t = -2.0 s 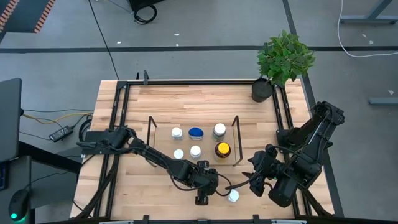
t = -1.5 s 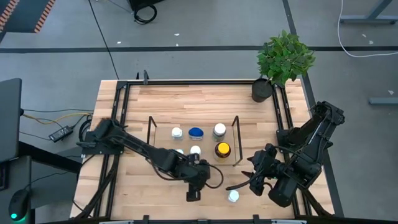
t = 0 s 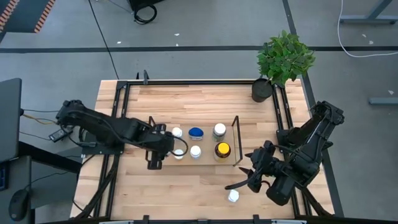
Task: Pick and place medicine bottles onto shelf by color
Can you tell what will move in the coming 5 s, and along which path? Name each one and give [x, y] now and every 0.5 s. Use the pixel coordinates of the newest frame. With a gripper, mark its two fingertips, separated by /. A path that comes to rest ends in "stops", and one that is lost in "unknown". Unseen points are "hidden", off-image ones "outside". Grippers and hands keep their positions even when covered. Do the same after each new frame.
robot's left gripper: [168, 147]/[167, 156] [170, 150]/[169, 158] [169, 147]/[168, 155] [174, 146]/[174, 155] [165, 150]/[165, 158] [167, 147]/[168, 156] [166, 148]/[166, 156] [164, 149]/[164, 157] [169, 147]/[170, 156] [185, 151]/[185, 160] [189, 161]/[188, 170]
robot's right gripper: [239, 167]/[245, 155] [239, 167]/[245, 156] [239, 167]/[245, 156] [239, 167]/[245, 156] [239, 167]/[245, 156] [239, 167]/[245, 155] [239, 167]/[245, 155] [239, 167]/[245, 155] [239, 167]/[245, 155] [246, 183]/[250, 171] [243, 208]/[248, 197]

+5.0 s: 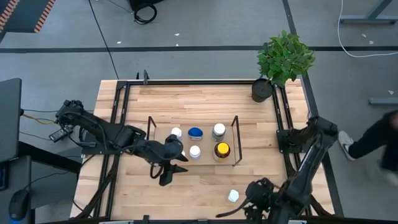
white square medicine bottle: [233, 196] [233, 196] [233, 196] [233, 196] [228, 194] [218, 194] [212, 194] [207, 193] [199, 193] [197, 195] [196, 195]
robot's left gripper: [189, 161]/[188, 170] [185, 170]/[183, 179] [181, 177]/[179, 186] [181, 178]/[179, 186] [181, 179]/[180, 185] [181, 178]/[181, 184] [181, 178]/[180, 183] [182, 177]/[181, 183] [182, 177]/[181, 183] [180, 176]/[178, 184] [181, 173]/[179, 185]
robot's right gripper: [243, 208]/[248, 197] [245, 207]/[252, 202] [242, 195]/[242, 195] [240, 200]/[240, 200] [234, 193]/[234, 193] [218, 187]/[218, 187] [221, 194]/[221, 194] [217, 195]/[217, 195] [201, 189]/[201, 189] [204, 198]/[204, 198] [214, 202]/[214, 202]

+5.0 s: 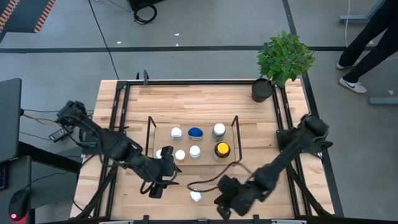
white square medicine bottle: [196, 195] [196, 195] [196, 195] [196, 195] [196, 195] [196, 195] [194, 193] [192, 190] [184, 175] [170, 140] [164, 127]
robot's left gripper: [181, 173]/[179, 185] [193, 185]/[189, 197] [199, 187]/[192, 200] [201, 189]/[194, 202] [200, 190]/[193, 203] [199, 191]/[194, 202] [199, 193]/[195, 201] [198, 193]/[196, 201] [184, 171]/[183, 180] [166, 130]/[171, 137] [157, 122]/[164, 126]
robot's right gripper: [214, 202]/[214, 202] [229, 180]/[229, 180] [232, 167]/[232, 167] stops

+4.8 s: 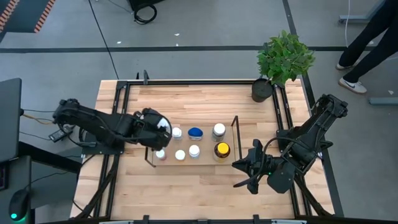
robot's left gripper: [159, 123]/[165, 128] [158, 127]/[165, 129] [157, 130]/[165, 130] [159, 129]/[166, 130] [162, 129]/[164, 137] [170, 125]/[171, 133] [168, 127]/[169, 134] [167, 129]/[168, 137] [167, 126]/[168, 135] [165, 127]/[166, 136] [168, 124]/[169, 134]
robot's right gripper: [232, 166]/[233, 164] [232, 166]/[233, 164] [233, 167]/[233, 165] [235, 167]/[236, 166] [237, 167]/[237, 165] [237, 167]/[237, 165] [239, 171]/[240, 169] stops

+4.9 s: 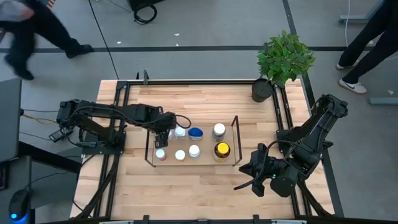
robot's left gripper: [165, 125]/[167, 135] [168, 115]/[172, 124] [168, 118]/[172, 126] [168, 124]/[172, 132] [165, 126]/[168, 133] [171, 120]/[174, 127] [181, 118]/[184, 124] [182, 124]/[185, 131] [182, 126]/[185, 132] stops

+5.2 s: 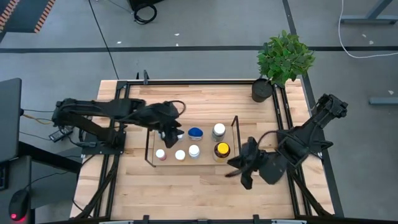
robot's left gripper: [181, 126]/[184, 132] [169, 124]/[170, 131] [157, 128]/[157, 128] [122, 116]/[122, 116] [130, 124]/[130, 124] [136, 121]/[136, 121] [135, 110]/[135, 110] [143, 112]/[143, 113] stops
robot's right gripper: [228, 163]/[228, 161] [217, 156]/[217, 155] [217, 153]/[217, 152] [225, 152]/[225, 151] [247, 120]/[248, 119] [248, 128]/[248, 127] [251, 127]/[251, 127] [247, 131]/[247, 131] [245, 126]/[245, 126] [246, 121]/[246, 121] [254, 114]/[254, 114]

